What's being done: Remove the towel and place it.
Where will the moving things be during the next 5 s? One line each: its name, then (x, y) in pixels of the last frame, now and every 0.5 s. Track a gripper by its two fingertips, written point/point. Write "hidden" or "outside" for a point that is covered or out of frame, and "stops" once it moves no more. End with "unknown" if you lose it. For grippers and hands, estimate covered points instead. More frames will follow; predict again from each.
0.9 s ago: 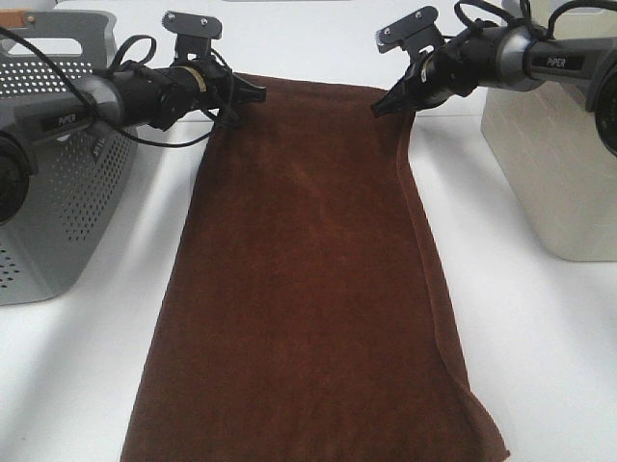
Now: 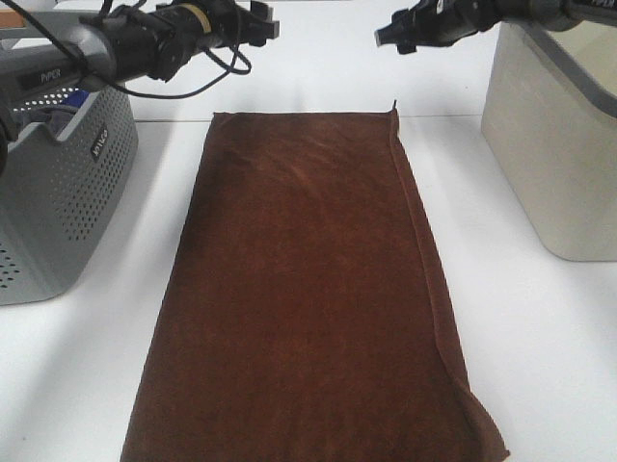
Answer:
right gripper: (376, 36)/(379, 44) outside (474, 13)/(511, 0) (522, 51)/(592, 40) outside outside outside outside outside outside outside

